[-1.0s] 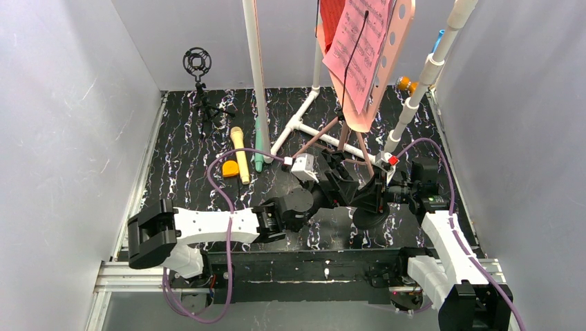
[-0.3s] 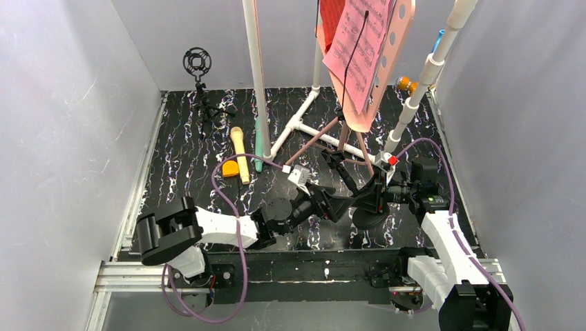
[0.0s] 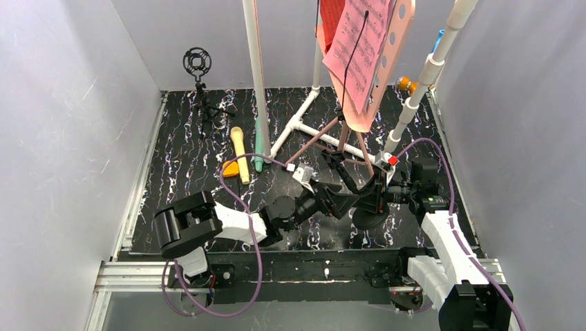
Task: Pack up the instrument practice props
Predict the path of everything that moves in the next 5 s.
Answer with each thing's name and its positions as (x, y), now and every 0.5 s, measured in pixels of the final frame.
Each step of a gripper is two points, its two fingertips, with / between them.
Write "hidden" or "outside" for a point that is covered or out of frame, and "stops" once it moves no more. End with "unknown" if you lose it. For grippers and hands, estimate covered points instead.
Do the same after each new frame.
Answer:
black round-base microphone stand: (357, 195) (357, 195) (350, 195) (337, 197) (324, 198) (293, 192) (250, 179) (213, 165) (195, 156) (184, 146) (180, 143)
robot's left gripper: (342, 186)/(358, 196) (348, 180)/(359, 186) (356, 183)/(357, 184) (350, 187)/(352, 189) (326, 189)/(329, 191) (289, 180)/(293, 182) (240, 166)/(245, 167) (203, 152)/(208, 151) (188, 145)/(193, 144) (175, 133)/(179, 131) (164, 131)/(183, 125)
robot's right gripper: (348, 202)/(349, 198) (348, 202)/(349, 198) (348, 202)/(349, 198) (347, 210)/(349, 192) (348, 212)/(349, 192) (349, 207)/(355, 188) stops

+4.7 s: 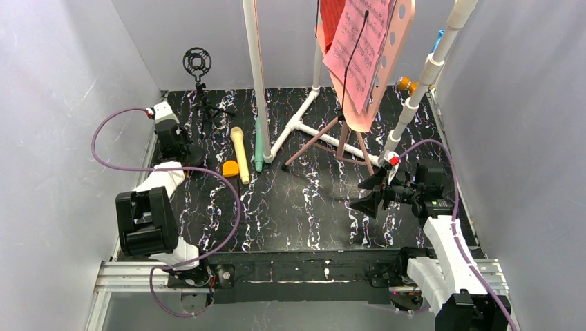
pink music stand with sheet music: (357, 80) (357, 80) (357, 80) (357, 80) (357, 80) (357, 80) (357, 80) (357, 80) (356, 83) (355, 89) (354, 93)
robot's left gripper: (175, 132)/(179, 131) (163, 131)/(183, 124) (166, 141)/(190, 131) (186, 160)/(209, 151) (213, 182)/(238, 186) stops
robot's right gripper: (350, 204)/(358, 185) (350, 204)/(358, 186) (350, 203)/(358, 185) (352, 202)/(360, 184) (360, 200)/(369, 182) (371, 184)/(382, 164) (358, 141)/(370, 119) (344, 99)/(361, 77) (343, 88)/(353, 77) (343, 86)/(347, 81) (340, 96)/(343, 90)

